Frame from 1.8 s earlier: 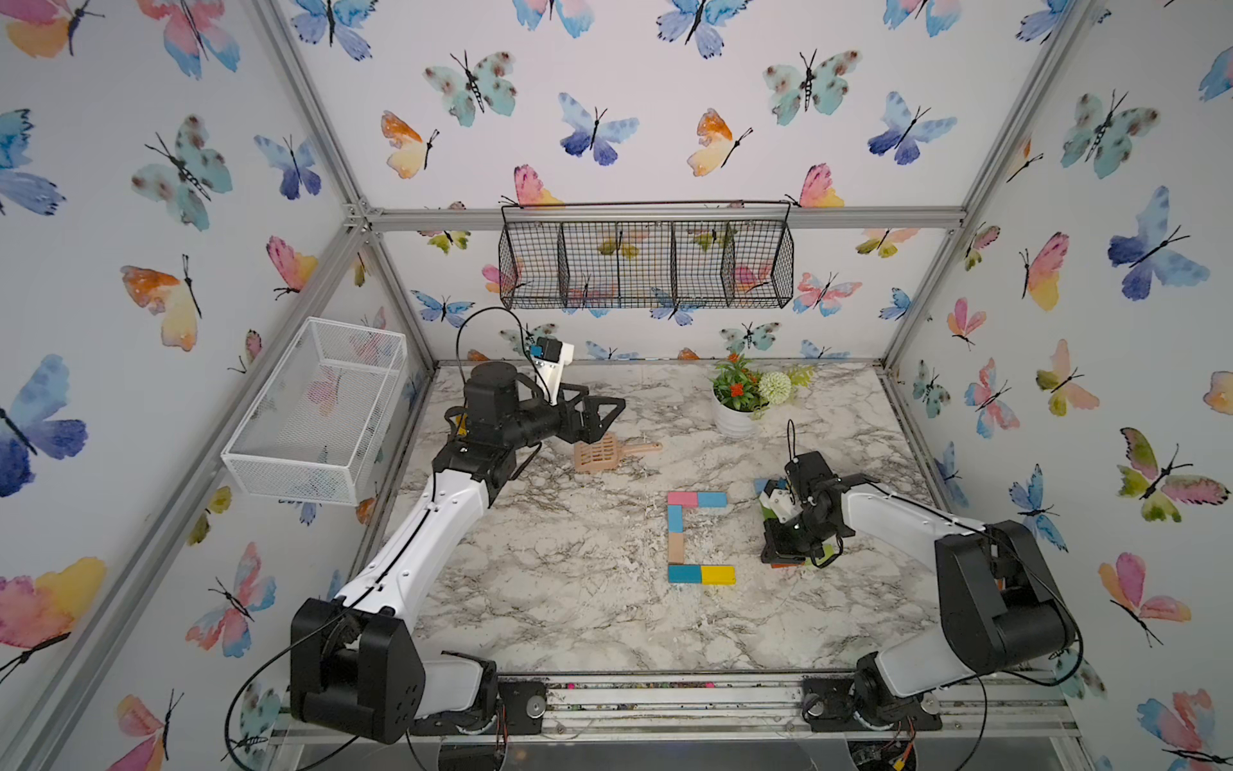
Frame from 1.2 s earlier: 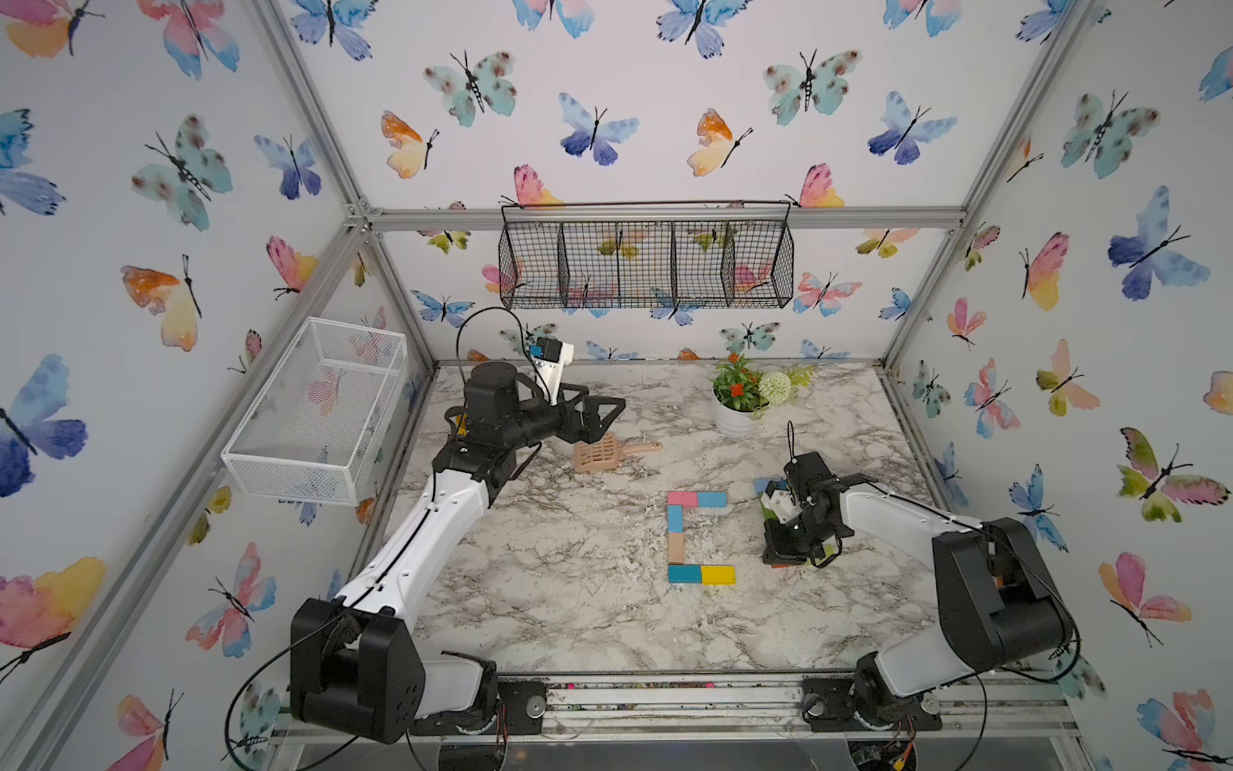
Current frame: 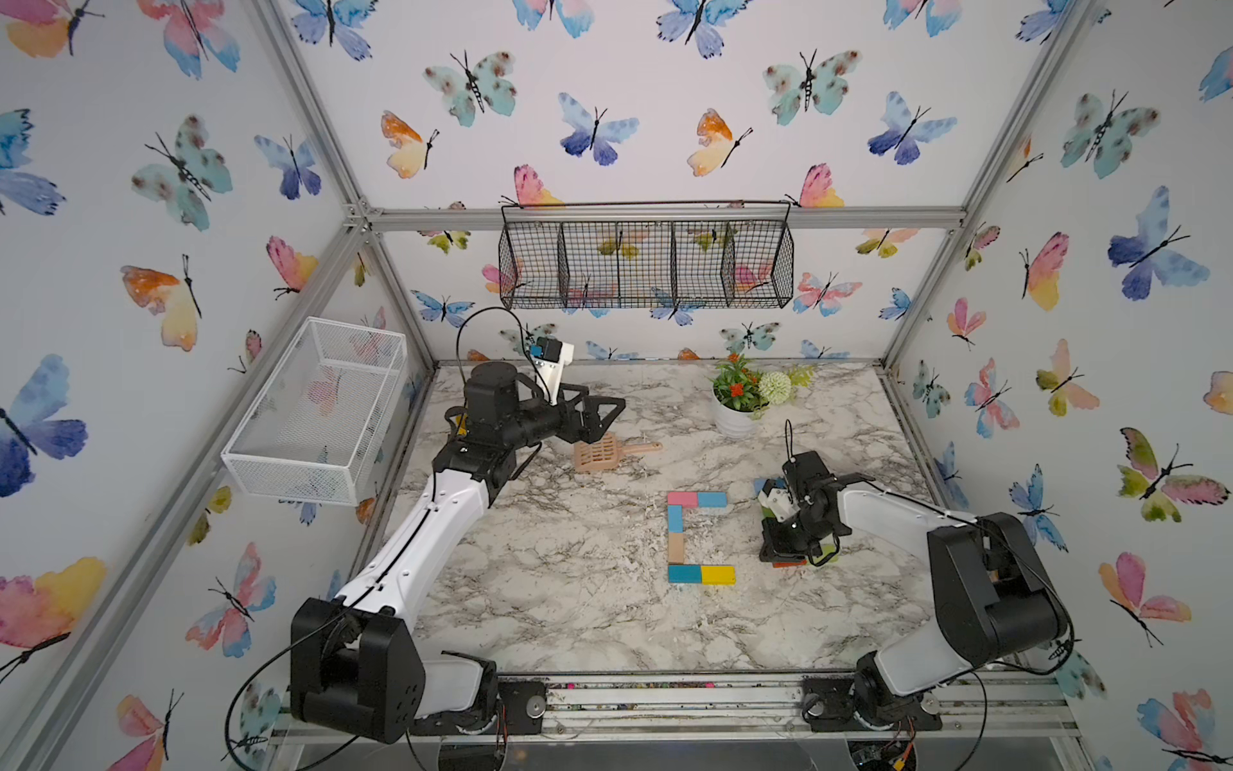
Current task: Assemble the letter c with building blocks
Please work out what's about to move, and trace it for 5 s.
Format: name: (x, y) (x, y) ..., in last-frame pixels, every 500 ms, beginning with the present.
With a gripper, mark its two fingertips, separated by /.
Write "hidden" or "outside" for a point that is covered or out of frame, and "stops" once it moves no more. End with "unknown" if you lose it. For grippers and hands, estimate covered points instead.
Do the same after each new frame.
right gripper: (759, 559)/(765, 544) (758, 514)/(765, 502) (771, 506)/(775, 495) (783, 519)/(784, 507) (784, 530)/(784, 518) (782, 534)/(782, 522) (781, 532)/(781, 520) (781, 520)/(781, 508) (778, 509)/(778, 497) (775, 510)/(775, 499) (779, 495)/(781, 483)

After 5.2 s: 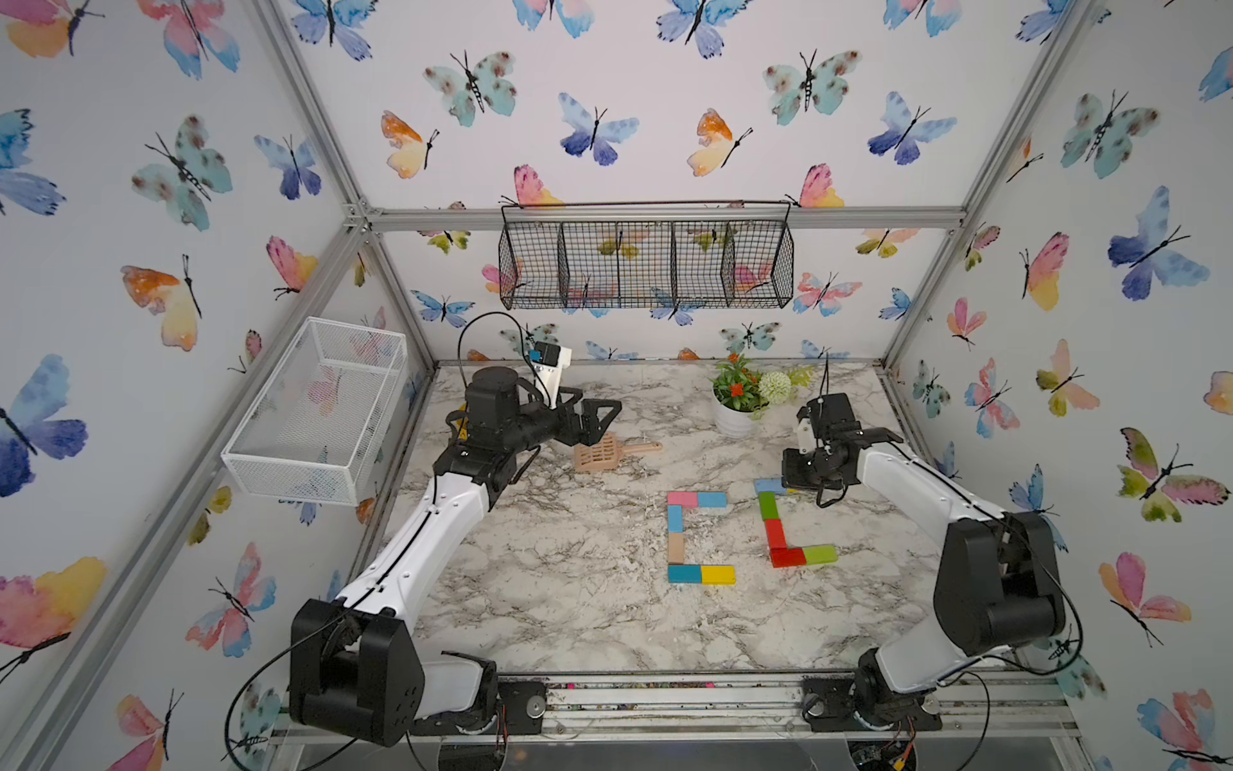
left gripper: (622, 403)/(584, 391) (586, 405)/(536, 398) (552, 434)/(498, 431) (528, 460)/(473, 460) (525, 467)/(470, 467) stops
right gripper: (782, 484)/(786, 472) (804, 432)/(833, 429) (803, 424)/(847, 425) (800, 436)/(851, 438) (800, 446)/(852, 448) (801, 454)/(853, 456) (798, 463)/(849, 465) stops

